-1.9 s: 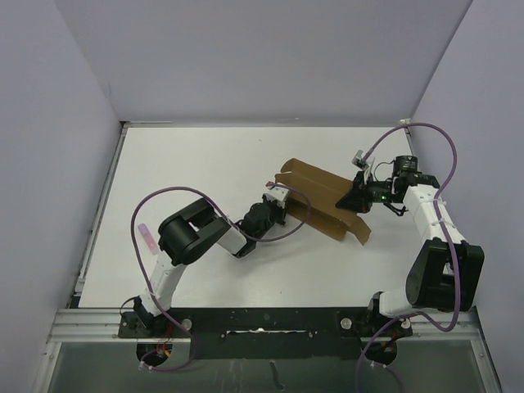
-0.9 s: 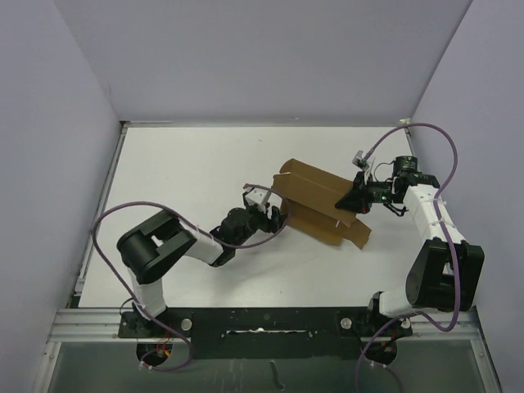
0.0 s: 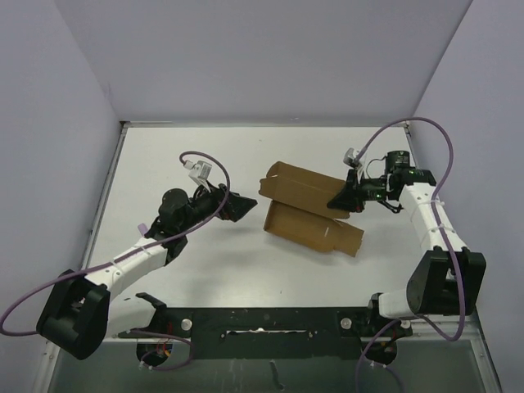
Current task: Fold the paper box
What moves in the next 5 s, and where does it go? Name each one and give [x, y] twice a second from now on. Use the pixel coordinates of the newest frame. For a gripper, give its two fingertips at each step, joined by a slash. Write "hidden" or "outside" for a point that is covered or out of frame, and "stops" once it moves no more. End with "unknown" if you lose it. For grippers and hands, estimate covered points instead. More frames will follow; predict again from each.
brown cardboard box: [309, 209] [303, 218] [301, 222] [301, 222] [296, 218] [287, 215] [285, 211] stops
robot's left gripper: [240, 195]/[256, 201] [244, 198]/[258, 211] [261, 193]/[269, 205] [269, 196]/[270, 198] [269, 197]/[269, 198] [255, 200]/[256, 200] [253, 198]/[253, 199] [254, 200]/[255, 200] [256, 202]/[257, 202] stops
robot's right gripper: [327, 205]/[328, 203] [319, 214]/[319, 213] [318, 216]/[318, 214] [318, 216]/[318, 215] [319, 215]/[320, 209] [337, 206]/[344, 197] [329, 205]/[330, 204] [329, 203]/[331, 202] [322, 198]/[323, 198] [316, 206]/[317, 205] [304, 213]/[305, 213]

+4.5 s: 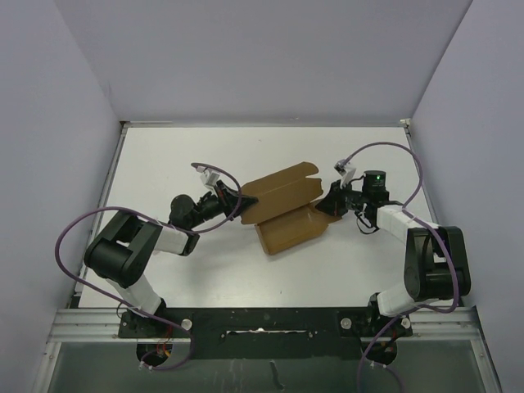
robot's right gripper: [316, 207]/[317, 206] [304, 213]/[305, 212] [312, 208]/[313, 207] [332, 228]/[332, 226] [330, 231]/[330, 230] [318, 228]/[318, 227] [335, 235]/[335, 232] [327, 235]/[327, 233] [321, 236]/[320, 235] [337, 219]/[345, 206] [338, 221]/[344, 217]

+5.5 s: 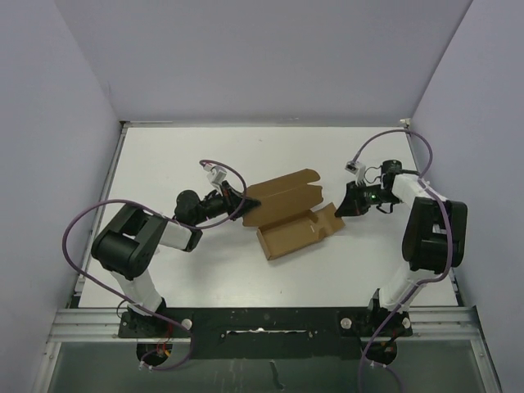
brown cardboard box: [290, 214] [287, 202] [287, 206] [286, 209] stops
robot's right gripper: [335, 215]/[336, 214] [326, 207]/[327, 206] [320, 209]/[321, 208] [318, 216]/[320, 213] [319, 216]/[321, 214] [319, 215]/[319, 214] [318, 215]/[318, 215] [317, 215]/[317, 215] [317, 215]/[317, 215] [318, 220]/[319, 220] [313, 223]/[316, 221]

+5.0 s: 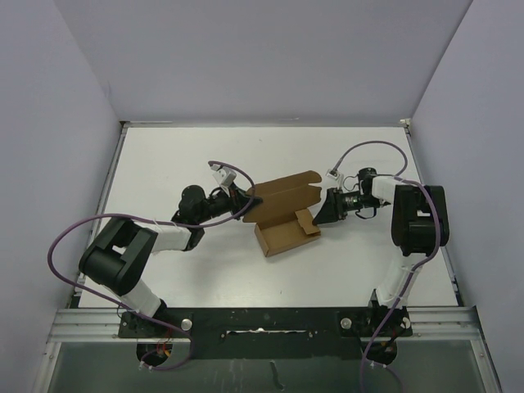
brown cardboard box: [286, 213] [288, 213] [291, 214] [293, 213] [294, 213] [295, 214] [294, 213] [294, 213] [293, 207] [292, 199] [291, 200]
robot's left gripper: [262, 199]/[262, 199] [265, 199]/[266, 200] [267, 201]/[267, 202] [268, 204]/[269, 204] [269, 204]/[270, 205] [271, 205]/[272, 206] [271, 205]/[272, 206] [273, 208]/[273, 208] [272, 205]/[272, 206] [266, 183]/[273, 188] [201, 160]/[220, 162]
robot's right gripper: [313, 223]/[316, 221] [313, 223]/[316, 221] [313, 224]/[317, 220] [318, 220]/[319, 219] [318, 221]/[322, 217] [318, 219]/[324, 212] [333, 234]/[332, 232] [328, 240]/[328, 238] [330, 236]/[330, 228] [328, 227]/[329, 217] [324, 222]/[329, 204]

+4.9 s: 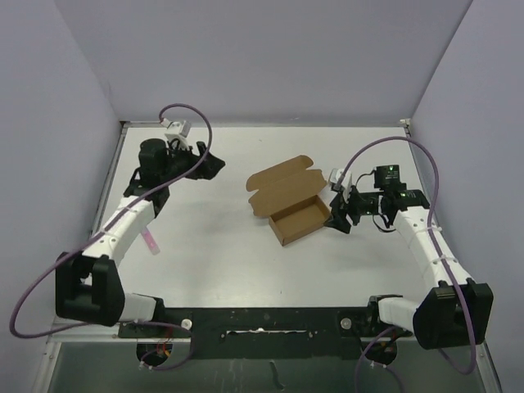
pink rectangular stick: [148, 238] [148, 238] [148, 238] [148, 238] [147, 237] [167, 214] [239, 216] [286, 212] [306, 211] [298, 223] [298, 223]
robot's left gripper: [206, 160]/[224, 163] [159, 201]/[178, 193] [135, 232]/[155, 220] [145, 245]/[155, 238] [146, 246]/[151, 242] [161, 229]/[166, 226] [240, 218]/[244, 220] [290, 201]/[294, 205] [299, 215]/[304, 219] [293, 215]/[302, 222] [283, 215]/[295, 224]
robot's right gripper: [324, 223]/[330, 206] [308, 220]/[311, 202] [299, 230]/[301, 212] [307, 223]/[311, 205] [309, 221]/[315, 204] [317, 217]/[323, 201] [337, 208]/[345, 194] [345, 207]/[354, 195] stops

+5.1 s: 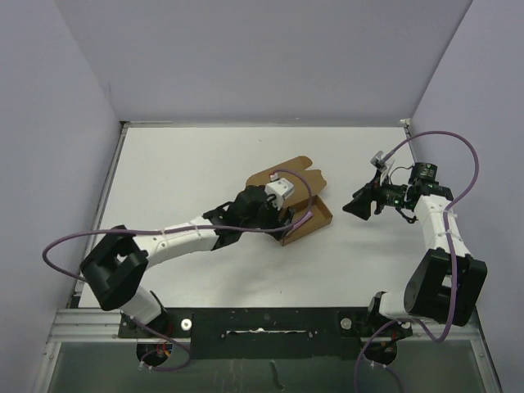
brown cardboard box: [291, 200] [291, 200] [291, 200] [291, 200] [292, 202] [293, 204] [296, 210] stops
pink rectangular stick: [298, 223] [298, 223] [298, 223] [298, 223] [296, 226] [293, 230] [293, 234] [294, 233] [294, 233] stops
robot's left gripper: [275, 212]/[291, 226] [230, 210]/[252, 218] [239, 208]/[250, 204] [256, 200]/[260, 198] [259, 201]/[260, 201] [264, 196]/[264, 197] [267, 199]/[267, 199] [268, 198]/[268, 199] [268, 198]/[268, 198] [261, 195]/[264, 199] [259, 196]/[261, 198]
robot's right gripper: [344, 207]/[353, 195] [343, 205]/[353, 191] [329, 208]/[336, 192] [334, 206]/[341, 191] [332, 207]/[339, 194] [336, 201]/[347, 190] [331, 207]/[340, 196] [327, 205]/[334, 196] [329, 200]/[330, 198] stops

